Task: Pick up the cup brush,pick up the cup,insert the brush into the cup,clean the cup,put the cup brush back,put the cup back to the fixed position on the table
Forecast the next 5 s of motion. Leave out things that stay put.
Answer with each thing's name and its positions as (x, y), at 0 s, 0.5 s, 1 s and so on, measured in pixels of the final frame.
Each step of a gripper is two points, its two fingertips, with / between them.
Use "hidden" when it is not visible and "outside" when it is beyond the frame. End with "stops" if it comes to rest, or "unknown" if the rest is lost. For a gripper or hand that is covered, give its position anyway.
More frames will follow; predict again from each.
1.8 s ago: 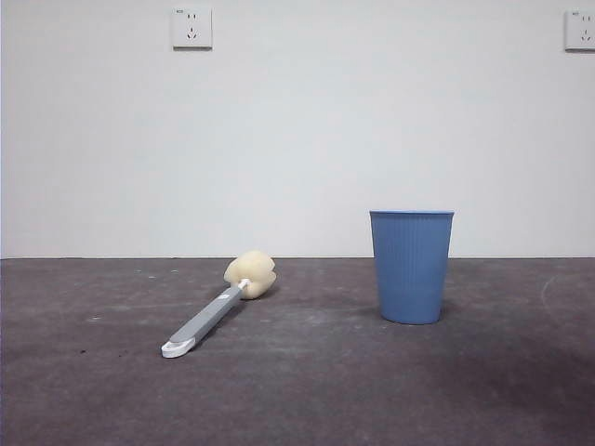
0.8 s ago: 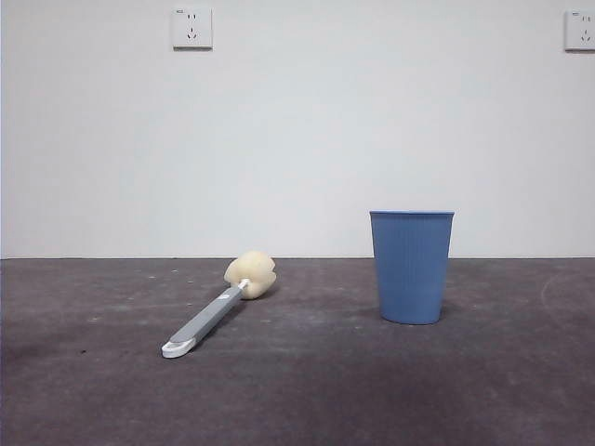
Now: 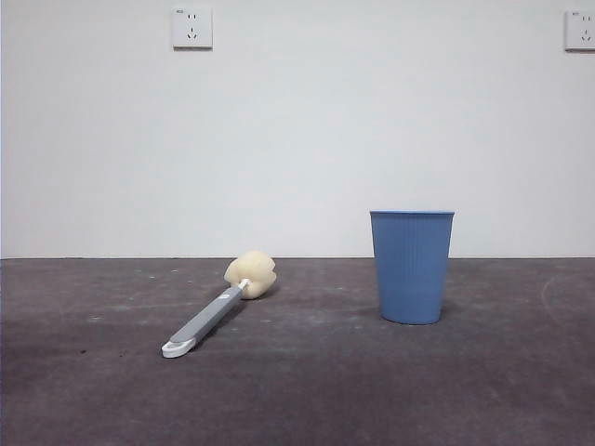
cup brush with sponge head: (223, 302) (223, 302) (223, 302) (223, 302) (223, 302) (230, 303) (239, 250) (216, 125) (189, 70) (179, 67) (180, 67)
left gripper: outside outside (79, 161)/(151, 125) (146, 251)/(227, 246) (149, 319)/(233, 331) (171, 333)/(211, 343) (186, 278)/(205, 287) (154, 149)/(173, 154) (118, 93)/(136, 94) (103, 90)/(121, 89) (104, 90)/(121, 89)
right gripper: outside outside outside outside outside outside outside (439, 161)/(525, 206) (409, 208)/(492, 235) (378, 254)/(452, 262) (375, 256)/(436, 262)

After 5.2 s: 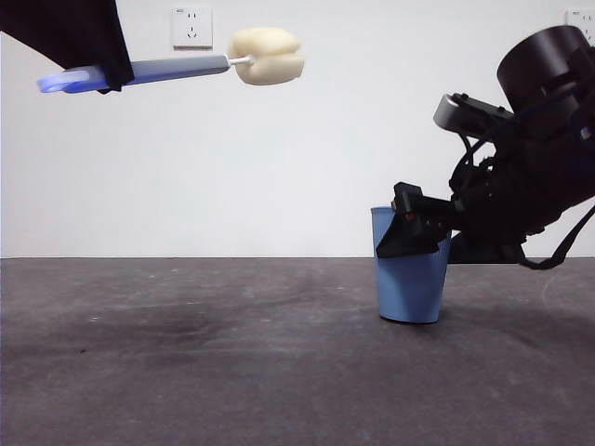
cup brush with sponge head: (179, 67) (166, 98) (189, 135) (228, 165) (273, 185) (294, 216) (241, 206) (200, 175) (286, 211) (257, 214) (121, 129)
blue ribbed plastic cup: (411, 264) (477, 223) (486, 205) (478, 199) (465, 201) (441, 214) (439, 217) (442, 217) (443, 219) (458, 220) (484, 178)
left gripper: (103, 90)/(121, 89) (35, 112)/(48, 117) (5, 144)/(25, 144) (57, 178)/(76, 179) (127, 199)/(143, 203) (166, 224)/(178, 229) (99, 216)/(113, 222) outside (157, 214)/(171, 218) (154, 233)/(168, 240) outside
right gripper: (377, 254)/(431, 258) (445, 231)/(486, 216) (480, 244)/(492, 192) (480, 244)/(479, 182) (477, 252)/(457, 184) (462, 271)/(429, 198) (463, 275)/(428, 201) (464, 275)/(429, 201) (466, 277)/(430, 202) (475, 278)/(446, 203) (478, 227)/(485, 163)

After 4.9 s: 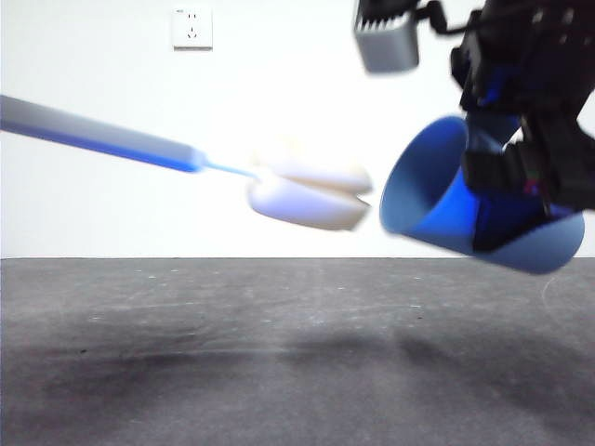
cup brush with sponge head: (130, 145) (128, 115) (209, 172) (221, 287) (224, 298) stops
blue ribbed plastic cup: (481, 197) (493, 138) hidden hidden hidden (529, 1) (435, 93) (420, 214) (410, 266) stops
left gripper: outside outside (162, 190)/(187, 199) (180, 309)/(204, 323) (185, 328)/(209, 338) (156, 333)/(242, 336) (117, 143)/(187, 133) (55, 25)/(111, 0) (45, 26)/(100, 0) (44, 26)/(99, 0) (40, 29)/(94, 0)
right gripper: (479, 249)/(480, 181) (475, 179)/(496, 123) outside outside outside outside (391, 70)/(460, 84) (383, 205)/(441, 213) (375, 259)/(431, 260) (384, 235)/(448, 244) (424, 86)/(511, 145)

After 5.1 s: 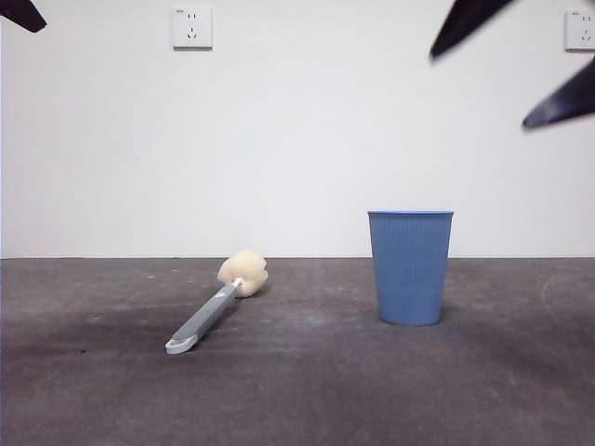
left gripper: (39, 30)/(93, 0) (44, 21)/(69, 7) (45, 21)/(61, 12) outside outside outside outside outside outside outside outside
right gripper: (432, 56)/(523, 125) (552, 13)/(578, 42) (562, 25)/(575, 34) (562, 25)/(575, 34) (562, 25)/(575, 34) (562, 25)/(575, 34) (562, 25)/(575, 34) (562, 25)/(575, 34) (562, 26)/(575, 35) outside outside

